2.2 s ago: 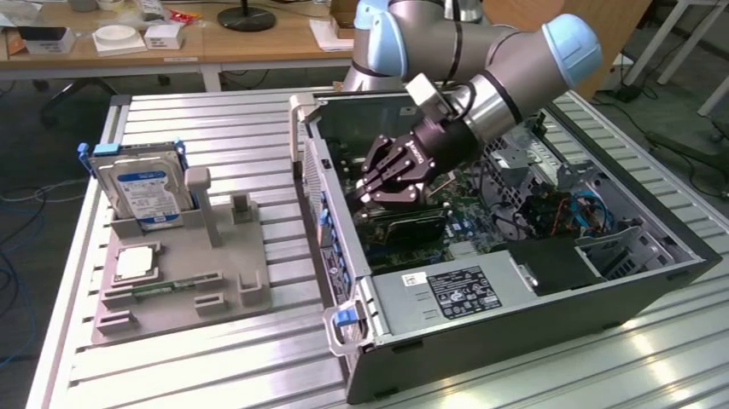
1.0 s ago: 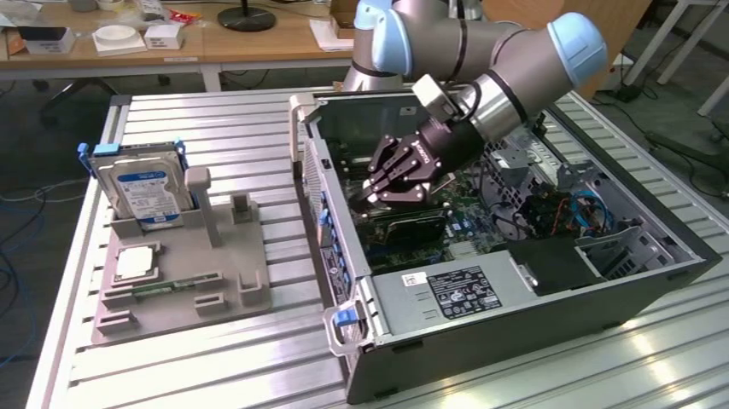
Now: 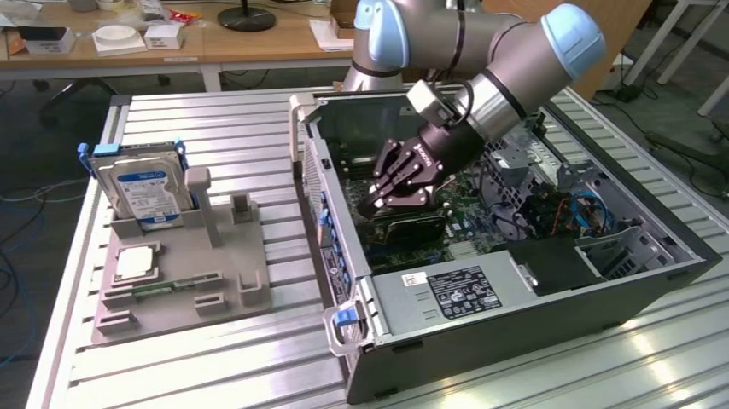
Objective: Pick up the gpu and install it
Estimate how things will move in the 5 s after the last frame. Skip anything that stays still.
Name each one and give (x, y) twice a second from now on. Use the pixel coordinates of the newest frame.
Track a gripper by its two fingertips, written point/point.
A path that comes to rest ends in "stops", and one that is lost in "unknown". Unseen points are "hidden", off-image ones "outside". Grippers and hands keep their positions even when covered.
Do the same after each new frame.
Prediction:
gripper: (364, 215)/(364, 215) (366, 215)/(366, 215) (367, 210)/(367, 210) (373, 213)/(373, 213) (380, 217)/(380, 217) (384, 219)/(384, 219) (385, 215)/(385, 215) (384, 213)/(384, 213) (382, 211)/(382, 211) (388, 213)/(389, 213) (397, 216)/(397, 216)

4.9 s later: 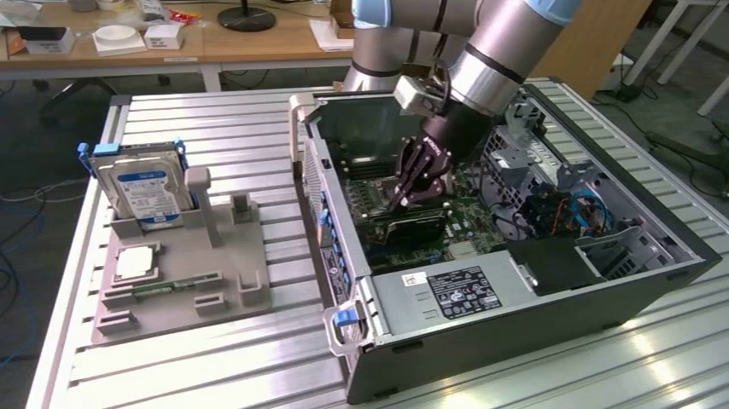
gripper: (396, 216)/(396, 216) (406, 219)/(406, 219) (412, 219)/(412, 219) (415, 217)/(415, 217) (419, 216)/(419, 216) (426, 214)/(426, 214) (424, 209)/(424, 209) (425, 212)/(426, 212) stops

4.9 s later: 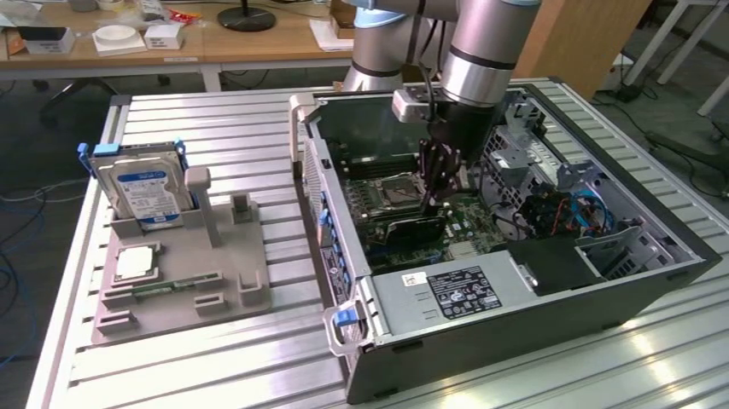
gripper: (427, 214)/(427, 215) (426, 217)/(426, 217) (427, 214)/(427, 214) (427, 211)/(427, 211) (415, 213)/(415, 213) (404, 214)/(404, 214) (393, 216)/(393, 216) (382, 218)/(382, 218) (379, 220)/(379, 220) stops

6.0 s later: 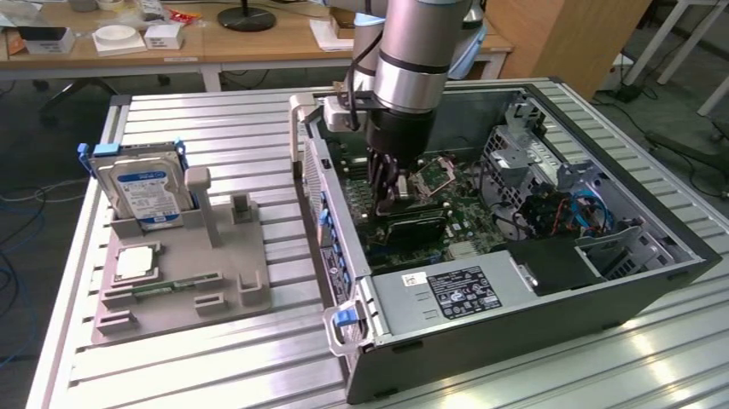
gripper: (376, 225)/(376, 225) (378, 218)/(378, 218) (378, 215)/(378, 215) (373, 215)/(373, 215) (366, 217)/(366, 217) (360, 217)/(360, 217) (358, 217)/(358, 217) (355, 217)/(355, 218) stops

